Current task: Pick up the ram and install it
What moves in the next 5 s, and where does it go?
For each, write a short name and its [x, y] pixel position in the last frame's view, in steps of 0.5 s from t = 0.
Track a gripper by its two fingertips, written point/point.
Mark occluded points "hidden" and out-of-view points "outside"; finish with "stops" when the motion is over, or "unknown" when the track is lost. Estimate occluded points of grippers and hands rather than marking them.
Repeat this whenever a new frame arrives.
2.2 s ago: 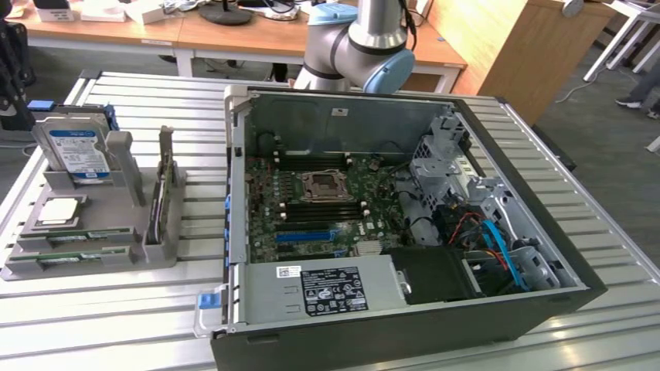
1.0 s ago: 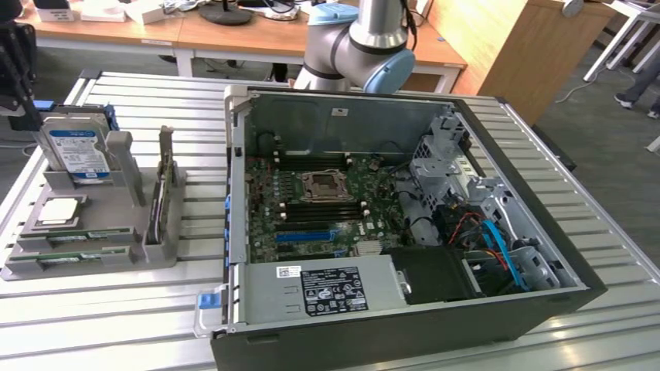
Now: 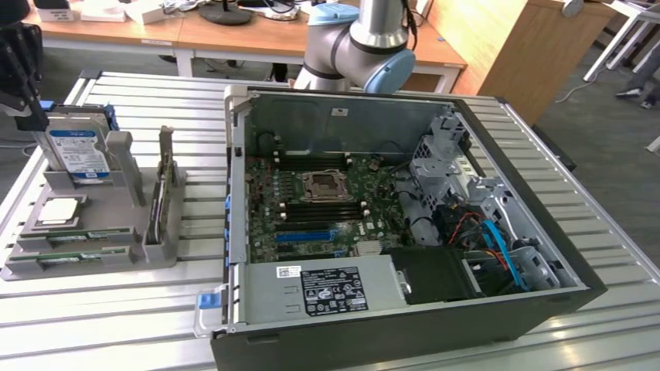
black robot gripper: [31, 130]/[42, 116] [30, 131]/[43, 118] [30, 133]/[43, 119] [29, 135]/[43, 120] [31, 140]/[45, 125] [34, 146]/[48, 131] [38, 151]/[50, 136] [39, 155]/[52, 139] stops

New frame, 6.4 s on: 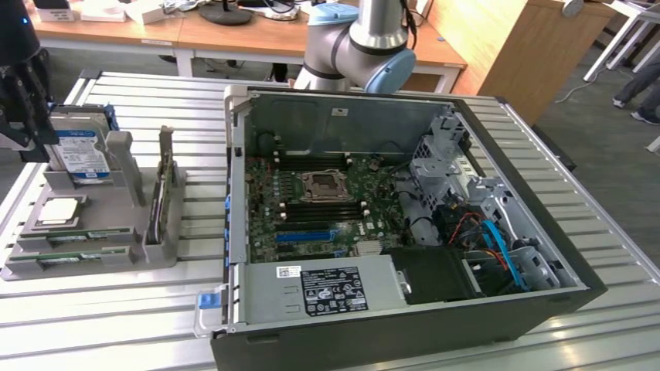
black robot gripper: [35, 162]/[48, 143] [37, 165]/[50, 146] [39, 168]/[52, 150] [41, 172]/[54, 154] [43, 176]/[56, 158] [48, 183]/[60, 165] [51, 189]/[62, 170] [53, 191]/[64, 173] [55, 194]/[65, 175] [57, 196]/[66, 178] [58, 198]/[67, 180]

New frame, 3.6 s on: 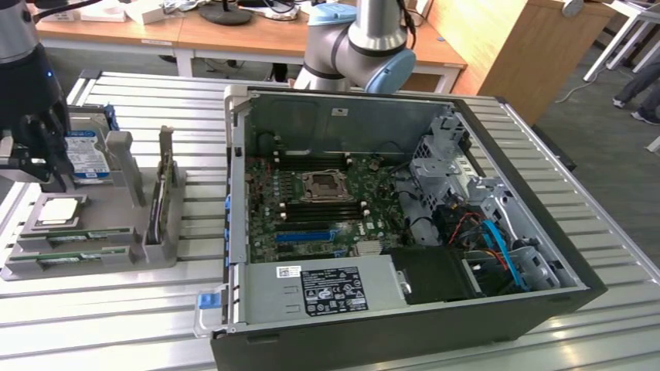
black robot gripper: [54, 192]/[64, 173] [55, 194]/[65, 176] [57, 197]/[67, 178] [58, 199]/[68, 180] [60, 202]/[69, 183] [60, 203]/[69, 184] [58, 205]/[68, 186] [55, 209]/[66, 190] [52, 213]/[63, 194] [47, 220]/[59, 199] [44, 223]/[57, 203]

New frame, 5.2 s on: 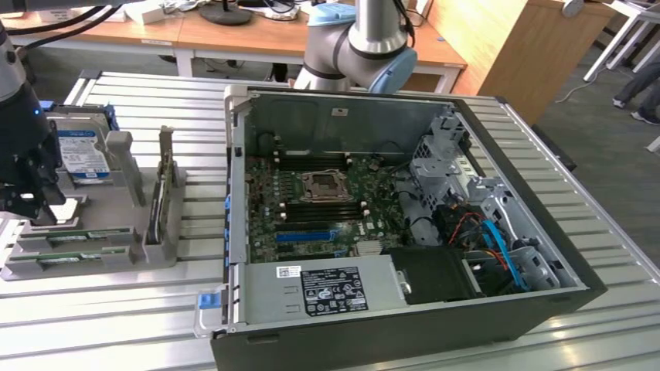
black robot gripper: [43, 225]/[56, 204] [43, 225]/[56, 204] [44, 227]/[56, 206] [47, 231]/[58, 209] [49, 234]/[60, 213] [51, 236]/[61, 214] [51, 236]/[61, 214] [53, 236]/[63, 214] [54, 237]/[64, 216] [52, 239]/[63, 218] [49, 245]/[60, 224]

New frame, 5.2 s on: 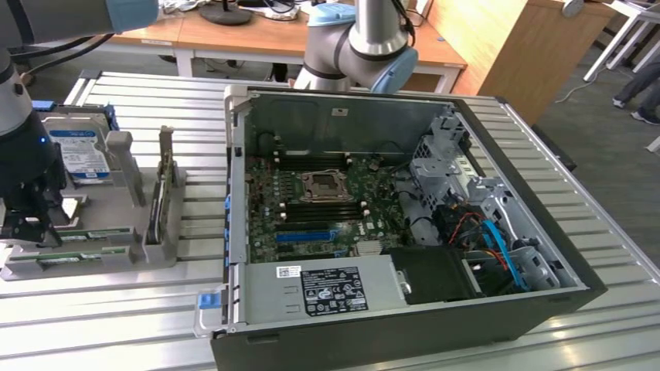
black robot gripper: [48, 246]/[60, 225] [50, 249]/[61, 227] [52, 251]/[63, 230] [56, 255]/[66, 234] [57, 255]/[67, 235] [58, 256]/[68, 236] [59, 257]/[69, 237] [61, 257]/[70, 238] [63, 257]/[71, 237] [65, 257]/[73, 237] [68, 257]/[77, 237]

